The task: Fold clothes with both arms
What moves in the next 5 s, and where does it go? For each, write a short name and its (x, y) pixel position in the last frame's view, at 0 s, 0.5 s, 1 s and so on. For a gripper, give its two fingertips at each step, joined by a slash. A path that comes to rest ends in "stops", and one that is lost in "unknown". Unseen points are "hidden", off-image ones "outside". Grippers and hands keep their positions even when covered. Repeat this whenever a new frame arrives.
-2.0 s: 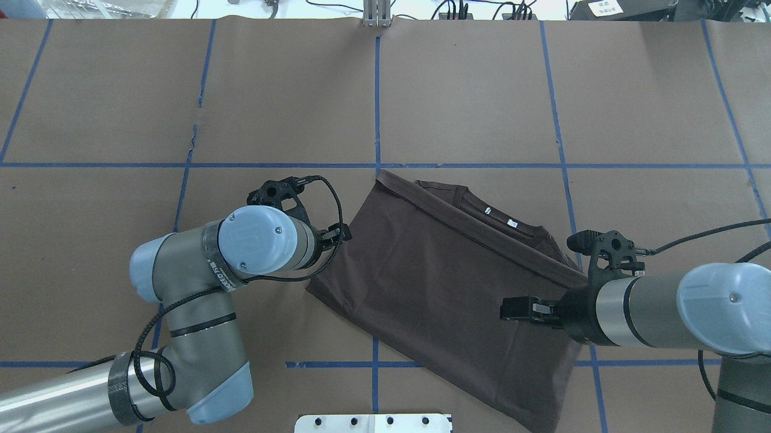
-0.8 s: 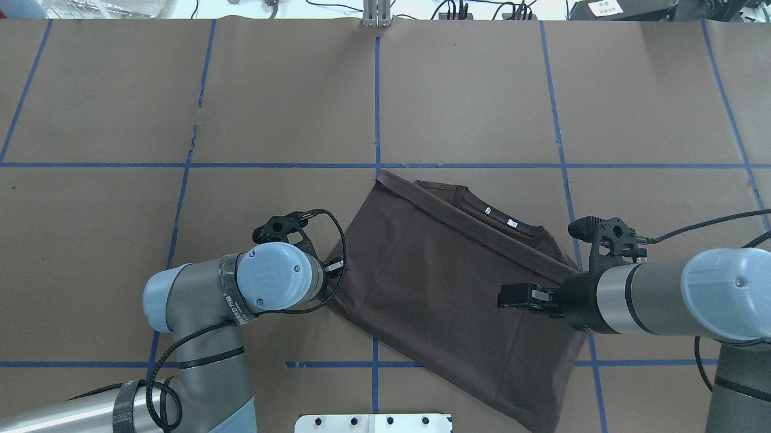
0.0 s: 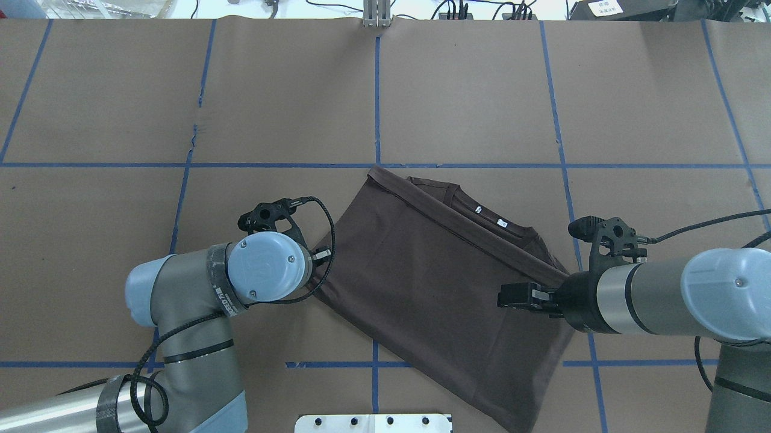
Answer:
dark brown T-shirt: (442, 290) (400, 259) (381, 224) (376, 212) stops
robot's left gripper: (303, 266)/(304, 266) (279, 188)/(279, 188) (302, 115)/(302, 115) (319, 98)/(327, 97) (312, 92)/(351, 86) (286, 110)/(329, 104) (272, 118)/(317, 112) stops
robot's right gripper: (500, 301)/(547, 310) (500, 301)/(547, 311) (490, 299)/(537, 308) (482, 295)/(528, 305) (478, 287)/(524, 296) (442, 278)/(490, 281) (420, 279)/(467, 280) (429, 295)/(476, 293) (431, 303)/(477, 300) (436, 306)/(482, 303) (444, 306)/(490, 302)

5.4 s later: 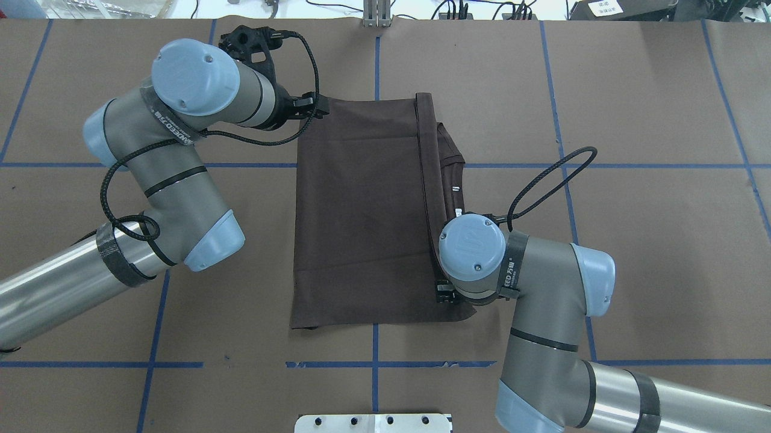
dark brown T-shirt: (377, 213) (380, 213) (382, 213) (382, 213) (382, 213) (382, 213) (398, 209) stops
robot's left gripper: (274, 120)/(319, 113) (278, 122)/(323, 115) (279, 122)/(324, 116) (278, 122)/(324, 116) (275, 127)/(320, 121) (275, 129)/(321, 123) (278, 130)/(323, 124) (277, 133)/(323, 126) (293, 178)/(338, 168) (305, 258)/(348, 240) (298, 310)/(339, 289)
robot's right gripper: (458, 300)/(504, 296) (484, 298)/(532, 294) (455, 251)/(503, 247) (430, 203)/(474, 197) (430, 200)/(472, 193) (444, 197)/(485, 189) (477, 181)/(519, 173) (478, 156)/(521, 150) (476, 160)/(521, 158) (483, 202)/(530, 206) (475, 228)/(523, 235)

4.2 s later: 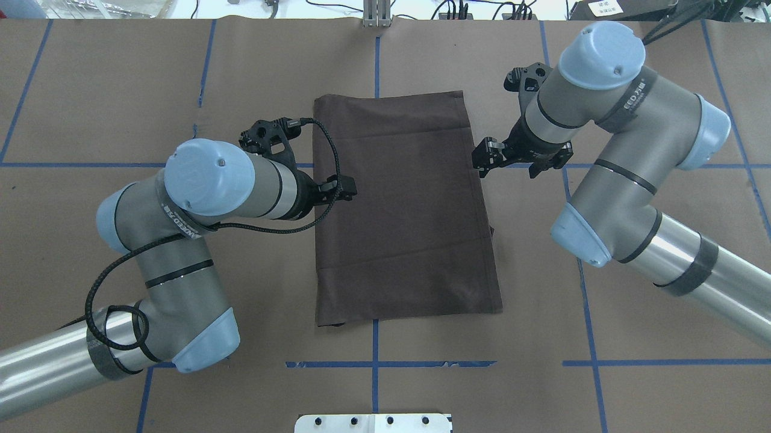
robot's left gripper: (304, 210)/(348, 197) (299, 284)/(341, 264) (301, 321)/(340, 301) (311, 322)/(346, 303) (317, 320)/(342, 306) (332, 313)/(333, 312) stops
robot's right gripper: (482, 177)/(528, 177) (479, 218)/(527, 224) (473, 230)/(522, 237) (473, 231)/(522, 238) (474, 231)/(523, 238) (475, 231)/(524, 238) (461, 251)/(509, 263) (444, 271)/(486, 295) (443, 285)/(480, 313) (447, 287)/(484, 315) (450, 288)/(483, 313)

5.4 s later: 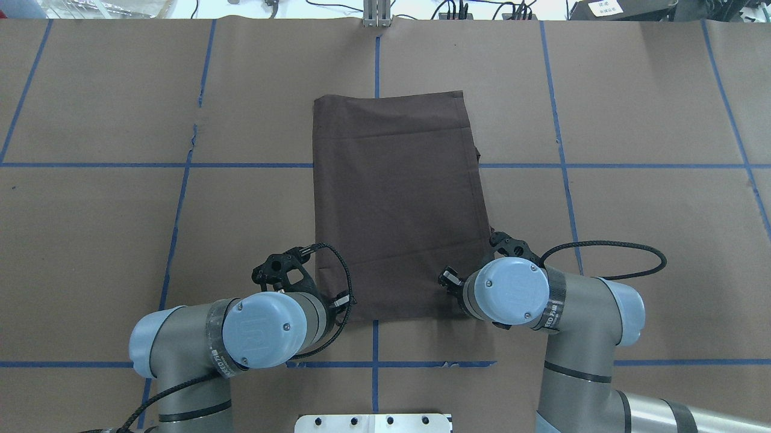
dark brown T-shirt: (402, 208) (403, 208) (402, 210) (391, 227) (380, 258) (379, 241) (378, 228) (377, 223) (377, 217) (379, 207) (379, 207)
robot's left gripper: (331, 311)/(333, 311) (331, 311)/(332, 310) (332, 311)/(333, 310) (333, 322)/(334, 321) (312, 365)/(314, 364) (313, 335)/(314, 334) (309, 257)/(310, 256) (307, 233)/(308, 232) (310, 200)/(311, 199) (273, 132)/(302, 121) (255, 112)/(299, 99)
robot's right gripper: (452, 289)/(481, 310) (460, 293)/(467, 298) (456, 290)/(458, 292) (448, 307)/(450, 308) (448, 341)/(450, 342) (430, 292)/(432, 293) (423, 229)/(425, 231) (412, 204)/(414, 205) (417, 172)/(420, 174) (418, 118)/(443, 136) (418, 101)/(457, 123)

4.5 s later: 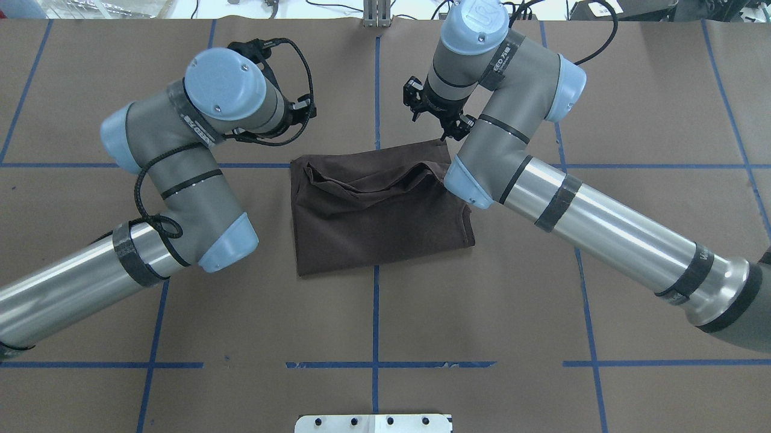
robot's left gripper: (275, 133)/(302, 123) (255, 112)/(299, 98) (241, 111)/(286, 102) (233, 109)/(277, 101) (220, 102)/(265, 95) (216, 101)/(261, 94) (212, 97)/(257, 90) (200, 86)/(246, 79) (234, 115)/(277, 107) (274, 136)/(311, 129) (291, 152)/(318, 147)
robot's right gripper: (418, 120)/(442, 136) (419, 101)/(457, 123) (382, 154)/(426, 170) (354, 217)/(400, 219) (354, 220)/(398, 217) (359, 197)/(401, 195) (373, 149)/(413, 146) (396, 101)/(436, 99) (446, 69)/(489, 72) (512, 67)/(557, 73) (545, 69)/(591, 75)

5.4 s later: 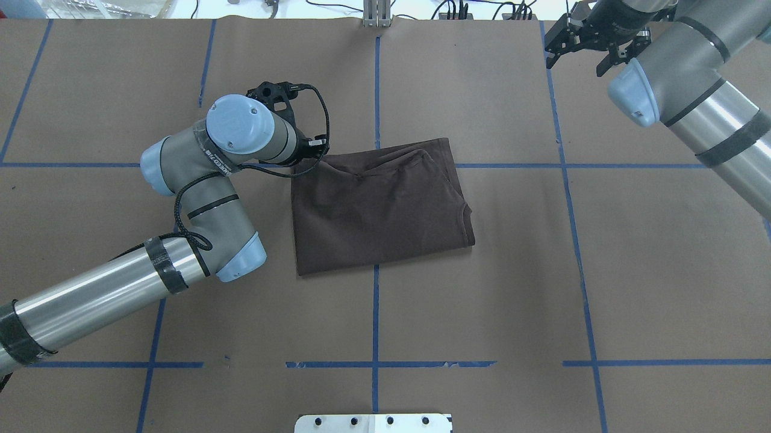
dark brown T-shirt: (379, 207) (376, 202) (360, 190) (349, 182) stops
robot's left gripper: (297, 158)/(320, 153) (308, 155)/(308, 155) (288, 125)/(288, 125) (274, 121)/(290, 118) (260, 123)/(299, 115) (273, 119)/(292, 116) (277, 121)/(289, 118) (275, 123)/(289, 120) (272, 125)/(287, 122) (276, 128)/(290, 126) (282, 130)/(291, 128)

